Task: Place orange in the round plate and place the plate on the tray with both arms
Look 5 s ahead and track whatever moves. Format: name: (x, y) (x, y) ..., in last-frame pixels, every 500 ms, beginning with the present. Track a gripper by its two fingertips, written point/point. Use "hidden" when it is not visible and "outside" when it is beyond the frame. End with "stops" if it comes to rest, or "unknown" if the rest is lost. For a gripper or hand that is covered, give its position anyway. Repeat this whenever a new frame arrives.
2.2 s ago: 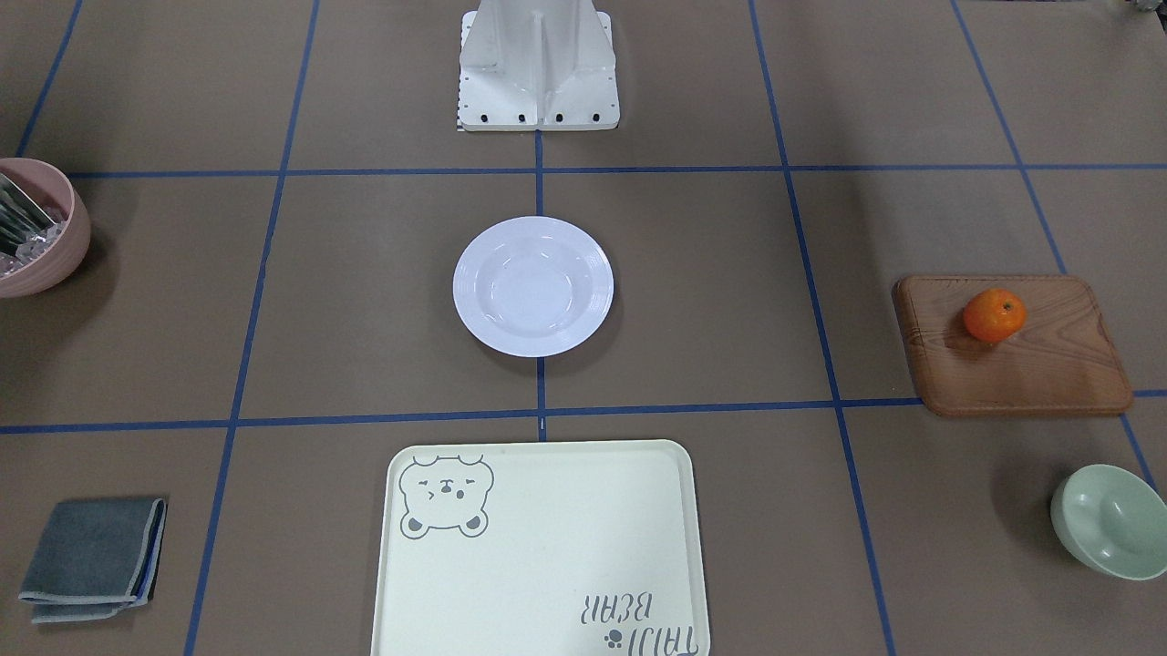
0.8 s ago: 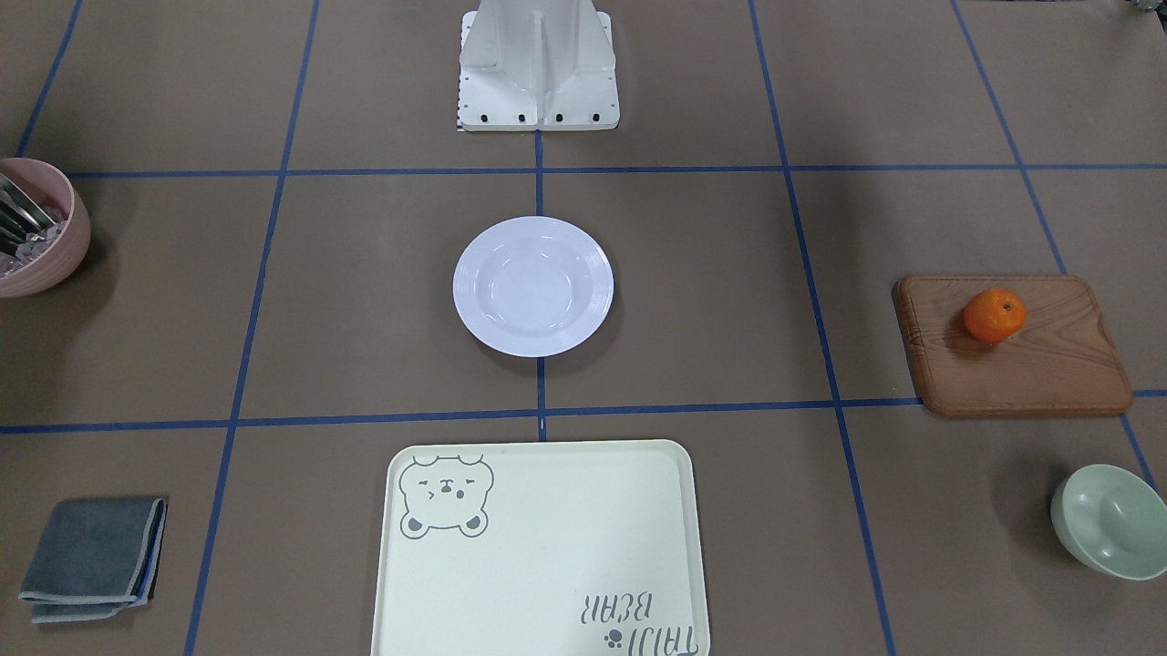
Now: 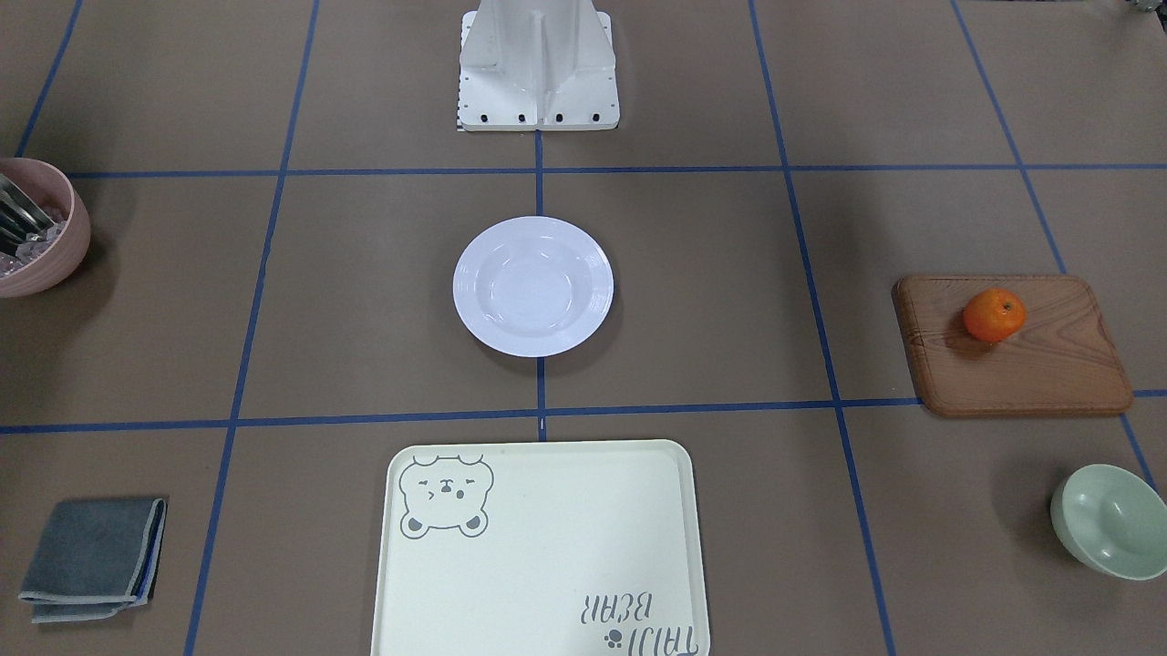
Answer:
orange fruit: (994, 315) (994, 315) (994, 315) (994, 315) (994, 315) (991, 314) (983, 312) (975, 310) (862, 295) (737, 279) (611, 263)
robot's left gripper: outside outside/(1154, 284) (1133, 315)/(1059, 294) (1075, 312)/(1006, 297) (1047, 313)/(981, 301) (1036, 323)/(973, 310) (1007, 321)/(948, 307) (989, 320)/(942, 308) (951, 314)/(901, 301) (767, 294)/(716, 290) (628, 262)/(577, 266)
robot's right gripper: outside outside (126, 295)/(52, 305) (244, 294)/(175, 295) (266, 291)/(196, 292) (266, 293)/(195, 294) (265, 295)/(194, 296) (265, 296)/(194, 296) (269, 294)/(199, 295) (286, 293)/(218, 291) (331, 286)/(274, 280)

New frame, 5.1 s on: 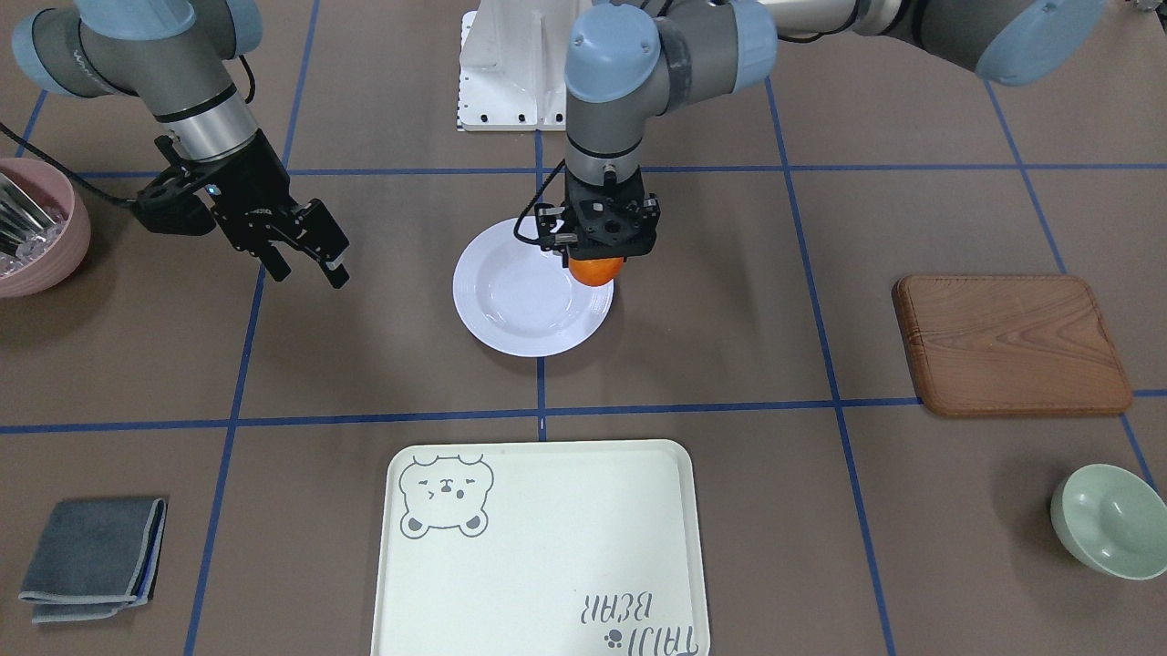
orange fruit: (594, 261) (562, 276) (541, 286) stops
robot's left gripper: (617, 262)/(566, 267) (570, 277)/(522, 283) (566, 288)/(519, 294) (573, 281)/(509, 285) (719, 276)/(647, 272) (982, 304)/(893, 288) outside outside stops
robot's right gripper: (338, 284)/(283, 278) (389, 256)/(342, 258) (407, 240)/(361, 246) (412, 238)/(367, 244) (423, 236)/(380, 242) (438, 234)/(405, 242) (450, 224)/(418, 234) (452, 225)/(420, 234) (477, 231)/(443, 232) (508, 232)/(475, 231) (513, 235)/(484, 233)

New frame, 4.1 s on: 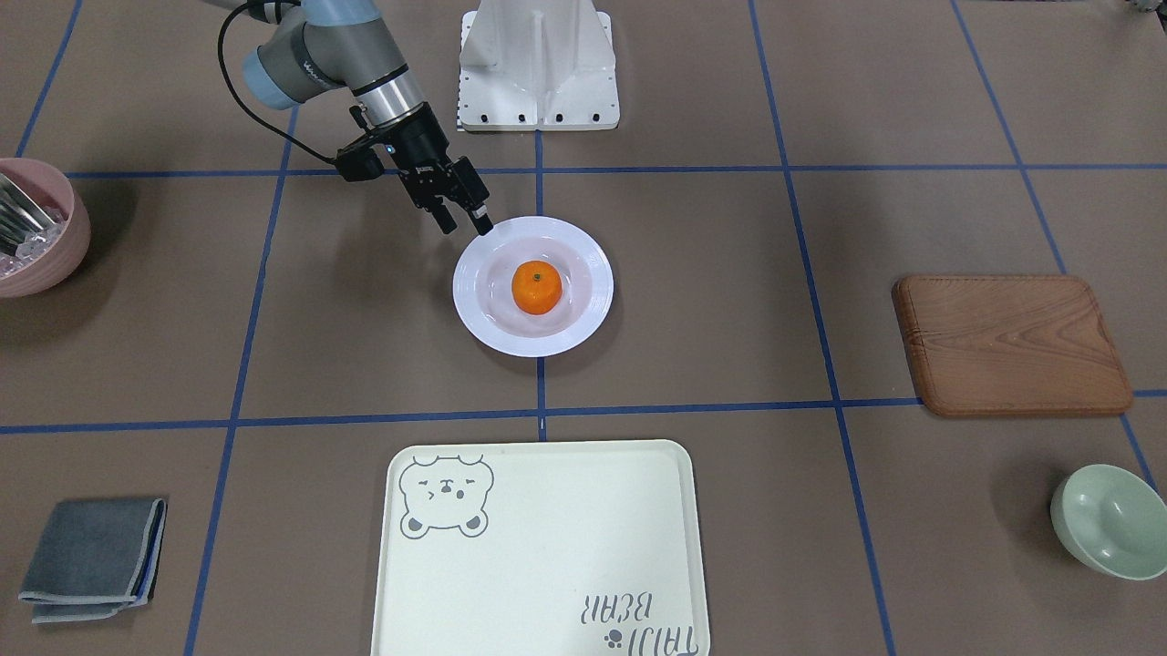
orange fruit: (536, 286) (536, 286) (536, 286) (536, 286) (538, 287) (547, 292) (557, 295) (569, 295) (575, 322) (570, 400) (565, 479)
white round plate: (532, 286) (532, 286) (532, 286) (532, 286) (534, 287) (541, 291) (548, 291) (553, 280) (556, 299) (557, 375) (558, 450)
robot's right gripper: (483, 231)/(450, 231) (512, 233)/(480, 231) (513, 236)/(484, 233) (509, 243)/(481, 239) (507, 249)/(482, 245) (502, 252)/(496, 251) (505, 246)/(501, 246) (510, 232)/(509, 232) (520, 216)/(519, 216) (527, 228)/(527, 228) (537, 350)/(537, 349)

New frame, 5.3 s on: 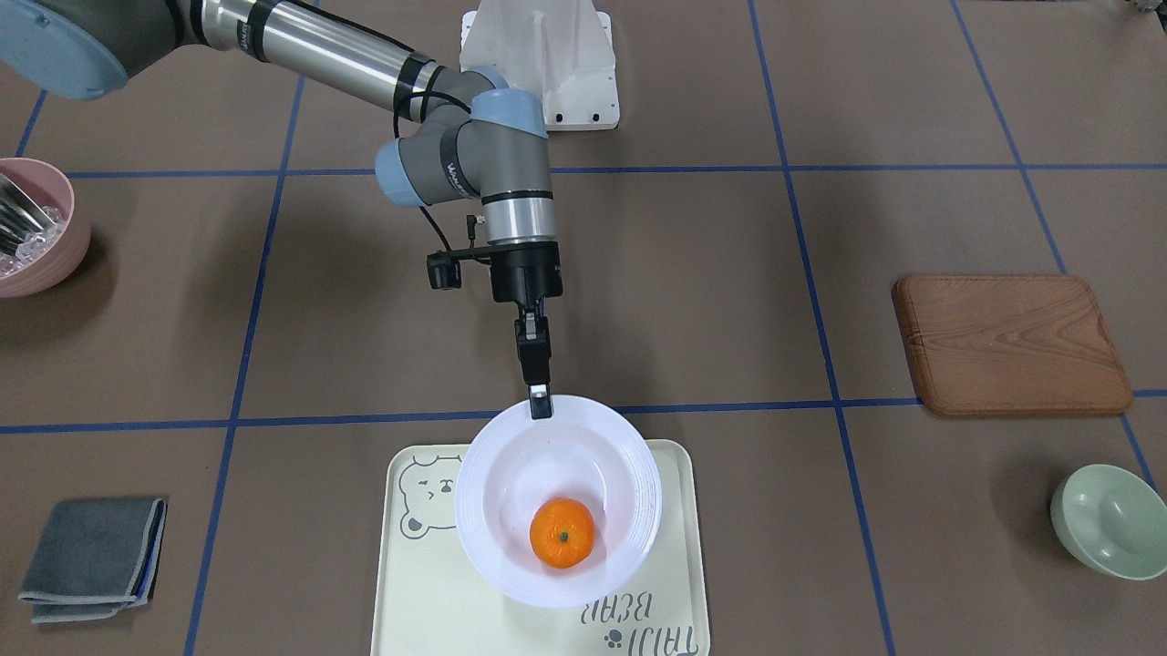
orange fruit: (562, 532) (558, 555) (554, 577) (551, 594) stops
white round plate: (558, 501) (555, 524) (553, 548) (551, 565) stops
robot's right gripper: (544, 425)/(544, 425) (546, 489)/(546, 488) (549, 486)/(548, 483) (557, 424)/(537, 410) (543, 382)/(490, 365) (398, 370)/(323, 355) (150, 379)/(51, 382) outside outside outside outside

